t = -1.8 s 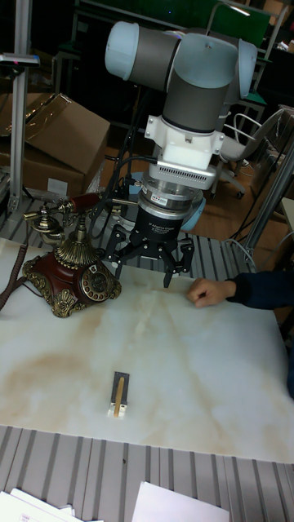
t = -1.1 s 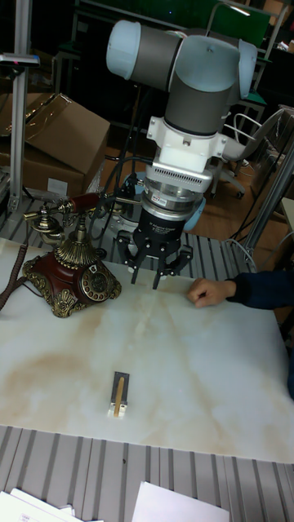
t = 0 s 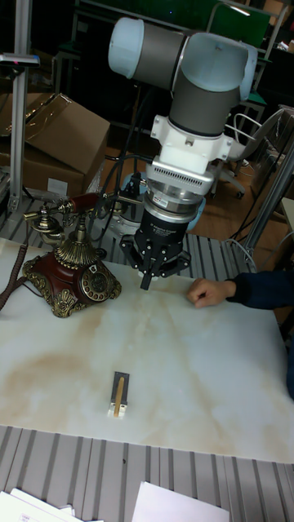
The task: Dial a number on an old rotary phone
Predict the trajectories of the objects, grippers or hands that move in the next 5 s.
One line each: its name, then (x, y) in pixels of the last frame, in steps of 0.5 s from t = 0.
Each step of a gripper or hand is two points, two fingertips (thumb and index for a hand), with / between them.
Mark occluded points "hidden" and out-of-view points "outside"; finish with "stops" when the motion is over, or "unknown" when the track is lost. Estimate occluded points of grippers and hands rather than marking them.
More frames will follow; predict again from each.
black two-finger gripper: (142, 289)/(146, 289) (148, 292)/(151, 293) (153, 295)/(157, 296) (151, 304)/(154, 305) (149, 307)/(153, 308) (150, 308)/(153, 309) (142, 315)/(149, 318) (128, 338)/(142, 342) (119, 358)/(136, 362) (113, 375)/(130, 379) (112, 386)/(130, 390)
human hand on the left: (196, 305)/(199, 297) (196, 305)/(199, 297) (196, 305)/(199, 298) (196, 306)/(199, 298) (195, 272)/(194, 261) (177, 195)/(172, 181) (125, 152)/(113, 155) (135, 158)/(123, 143) (136, 166)/(127, 148) (131, 177)/(126, 163) outside

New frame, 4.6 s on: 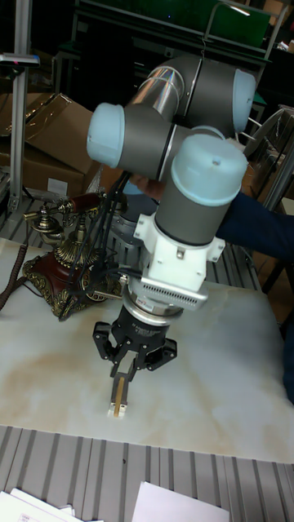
black two-finger gripper: (112, 377)/(130, 381) (112, 389)/(130, 393) (112, 401)/(130, 404) (111, 408)/(130, 412) (111, 412)/(129, 416) (110, 417)/(128, 420) (107, 414)/(126, 418) (107, 418)/(125, 422) (107, 422)/(124, 426) stops
human hand on the left: (130, 179)/(126, 166) outside outside outside outside outside outside outside (115, 228)/(112, 220) outside outside

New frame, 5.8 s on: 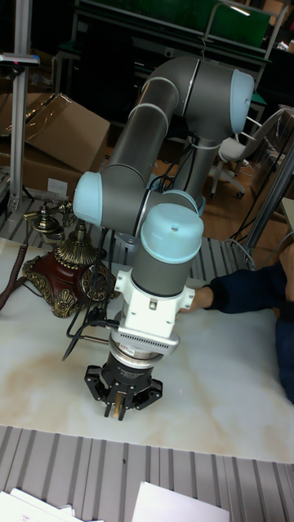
wooden stick: (119, 397) (119, 397) (119, 397) (122, 398) (120, 394) (114, 381) (108, 359) (118, 331) (126, 313) (125, 311) (127, 313)
black two-finger gripper: (106, 417)/(120, 420) (108, 416)/(120, 420) (110, 416)/(120, 419) (113, 417)/(122, 419) (111, 413)/(120, 415) (107, 400)/(116, 401) (104, 379)/(114, 378) (116, 352)/(125, 352) (125, 334)/(134, 334) stops
human hand on the left: (173, 317)/(167, 310) (173, 317)/(167, 310) (173, 317)/(167, 310) (173, 317)/(167, 310) (173, 317)/(167, 310) (155, 298)/(147, 289) (107, 249)/(98, 237) (97, 244)/(85, 231) (93, 247)/(77, 235) (88, 245)/(67, 234) (89, 245)/(67, 234)

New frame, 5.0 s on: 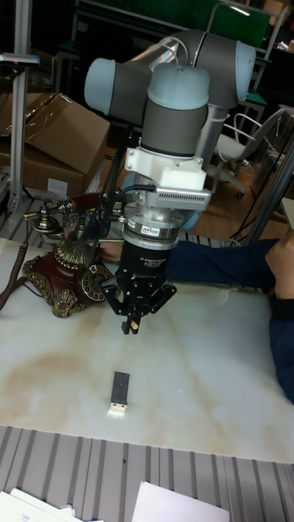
wooden stick: (127, 313) (118, 299) (109, 284) (99, 279) (98, 277) (102, 274) (104, 273) (104, 274) (103, 273) (101, 270) (101, 270)
black two-finger gripper: (126, 334)/(135, 333) (117, 319)/(126, 319) (108, 305)/(116, 305) (97, 298)/(105, 298) (96, 296)/(104, 297) (100, 293)/(108, 293) (103, 292)/(111, 292) (103, 292)/(111, 292) (102, 291)/(110, 291) (100, 289)/(107, 289) (101, 288)/(109, 288)
human hand on the left: (89, 245)/(67, 234) (89, 244)/(68, 234) (90, 242)/(69, 234) (87, 241)/(69, 234) (86, 240)/(69, 234) stops

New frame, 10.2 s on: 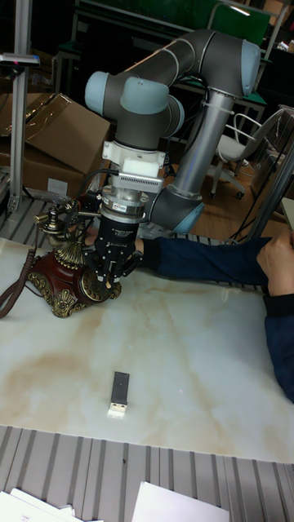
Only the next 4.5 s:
wooden stick: (104, 274) (106, 277) (108, 280) (111, 286) (112, 289) (107, 284) (102, 280) (101, 275) stops
black two-finger gripper: (101, 292)/(109, 293) (103, 294)/(110, 295) (105, 298)/(113, 299) (108, 303)/(116, 304) (109, 306)/(117, 307) (105, 301)/(113, 302) (101, 296)/(108, 297) (101, 290)/(108, 291) stops
human hand on the left: (85, 241)/(71, 230) (79, 243)/(71, 230) (78, 243)/(72, 230) (79, 243)/(74, 231) (80, 244)/(75, 231) (83, 245)/(76, 231) (86, 247)/(76, 231) (82, 249)/(75, 232) stops

